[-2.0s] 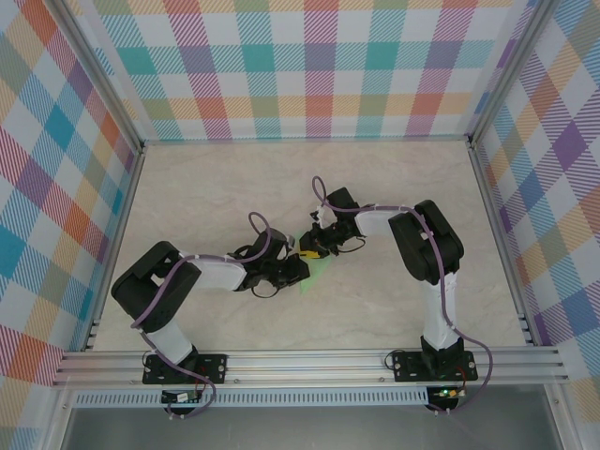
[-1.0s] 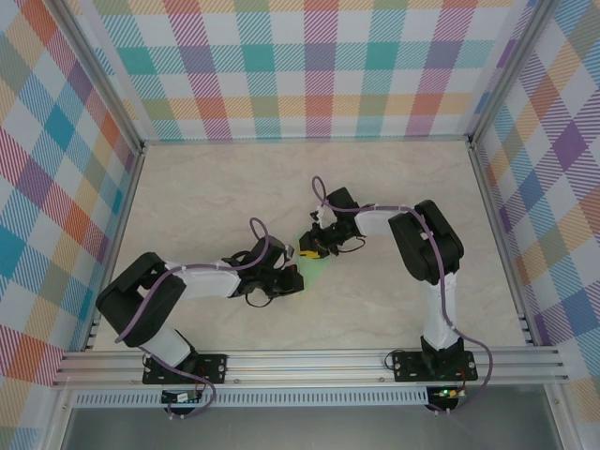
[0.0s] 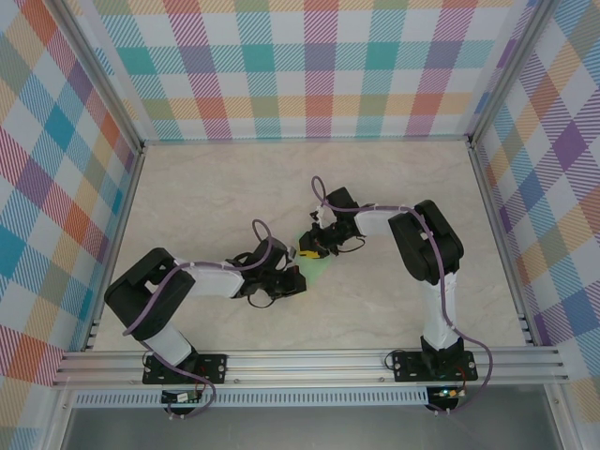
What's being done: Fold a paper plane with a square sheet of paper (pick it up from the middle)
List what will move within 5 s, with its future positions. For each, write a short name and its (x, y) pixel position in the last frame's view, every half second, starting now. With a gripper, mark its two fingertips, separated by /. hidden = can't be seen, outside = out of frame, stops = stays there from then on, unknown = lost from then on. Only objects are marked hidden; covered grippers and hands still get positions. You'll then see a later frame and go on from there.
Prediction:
robot's left gripper: (305, 289)/(306, 289) (298, 295)/(298, 295) (286, 290)/(287, 290) (305, 269)/(306, 269) (302, 272)/(302, 272) (296, 274)/(296, 274) stops
robot's right gripper: (298, 254)/(301, 256) (298, 254)/(301, 256) (297, 255)/(301, 257) (297, 256)/(301, 258) (297, 256)/(301, 258) (306, 244)/(311, 247) (303, 257)/(303, 257) (304, 263)/(304, 263) (315, 249)/(315, 249) (324, 235)/(325, 236) (324, 225)/(326, 226)

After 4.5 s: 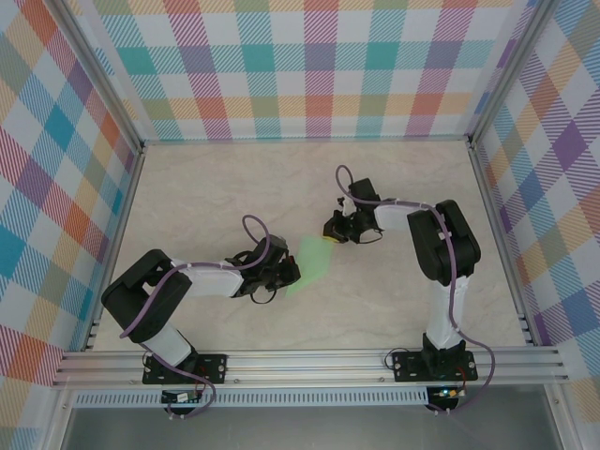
robot's left gripper: (297, 275)/(297, 275) (296, 275)/(296, 275) (296, 276)/(296, 276) (296, 276)/(296, 276) (296, 276)/(296, 276) (294, 278)/(294, 278) (303, 269)/(304, 268) (299, 278)/(299, 278) (290, 287)/(291, 286) (293, 281)/(295, 280) (291, 290)/(293, 289)
robot's right gripper: (324, 235)/(325, 236) (324, 225)/(325, 226) (316, 250)/(317, 251) (329, 232)/(331, 233) (304, 250)/(306, 251) (308, 258)/(308, 258) stops

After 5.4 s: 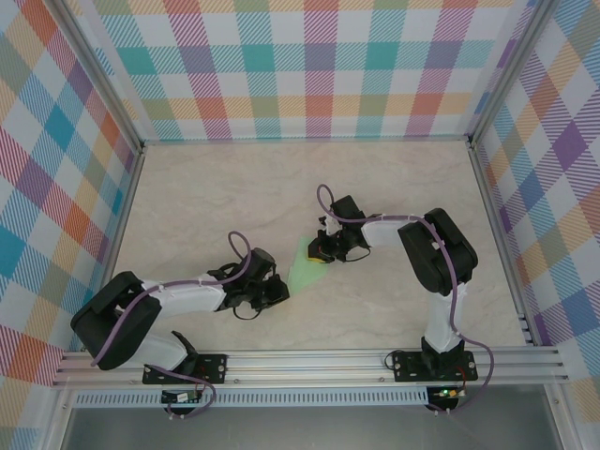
robot's left gripper: (284, 297)/(287, 296) (273, 291)/(279, 289) (285, 272)/(297, 268) (289, 270)/(300, 268) (292, 271)/(302, 269) (292, 272)/(301, 270) stops
robot's right gripper: (309, 258)/(310, 258) (308, 259)/(309, 259) (310, 252)/(315, 253) (328, 265)/(337, 269) (322, 265)/(331, 270) (322, 266)/(330, 271) (318, 265)/(326, 270) (312, 259)/(322, 265) (314, 255)/(324, 262) (312, 259)/(322, 266) (308, 258)/(317, 266)

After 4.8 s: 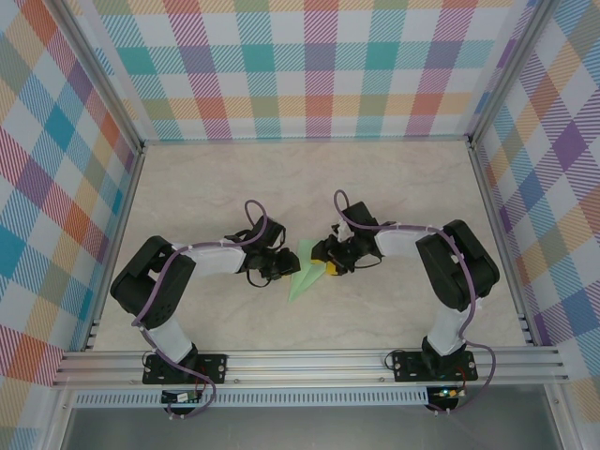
light green folded paper: (307, 266) (307, 266) (307, 266) (311, 247) (344, 246) (334, 254) (312, 263) (303, 267) stops
robot's left gripper: (291, 271)/(297, 269) (291, 271)/(297, 269) (291, 271)/(296, 269) (273, 266)/(281, 262) (239, 269)/(251, 263) (232, 270)/(245, 263) (240, 272)/(253, 264) (270, 263)/(281, 256) (280, 257)/(290, 250) (277, 261)/(288, 254) (283, 266)/(294, 258)
robot's right gripper: (310, 262)/(320, 269) (308, 259)/(316, 266) (306, 256)/(311, 260) (308, 242)/(309, 242) (343, 228)/(343, 228) (305, 261)/(314, 256) (311, 246)/(321, 246) (307, 264)/(309, 265) (310, 270)/(313, 271) (315, 272)/(317, 274) (315, 272)/(317, 273)

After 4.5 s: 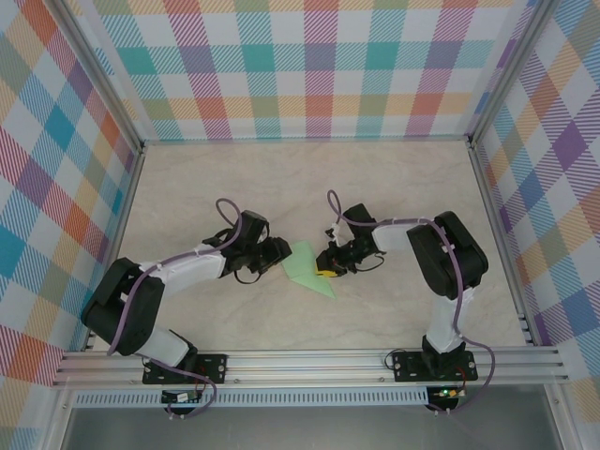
robot's left gripper: (277, 261)/(288, 254) (283, 266)/(293, 258) (281, 268)/(292, 258) (285, 269)/(294, 260) (290, 265)/(295, 260) (294, 257)/(294, 257) (293, 256)/(293, 256) (293, 256)/(293, 256) (293, 254)/(293, 254) (294, 253)/(294, 253) (278, 256)/(288, 247)
robot's right gripper: (315, 272)/(317, 274) (315, 272)/(317, 273) (315, 272)/(317, 273) (315, 272)/(317, 273) (315, 271)/(317, 273) (317, 266)/(322, 268) (319, 274)/(331, 271) (312, 285)/(324, 278) (310, 284)/(320, 277) (314, 281)/(320, 277) (312, 281)/(314, 280)

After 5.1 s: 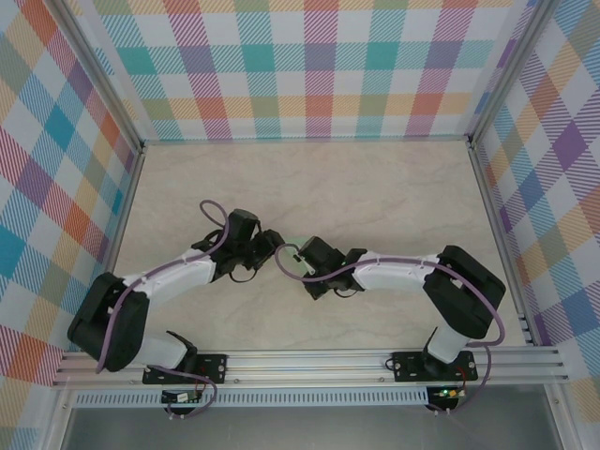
robot's left gripper: (270, 254)/(281, 244) (256, 260)/(268, 248) (260, 261)/(272, 250) (268, 258)/(281, 244) (270, 256)/(284, 240) (277, 259)/(287, 247) (280, 258)/(284, 253) (281, 256)/(284, 252) (282, 255)/(283, 253) (276, 258)/(283, 250) (262, 254)/(273, 243)

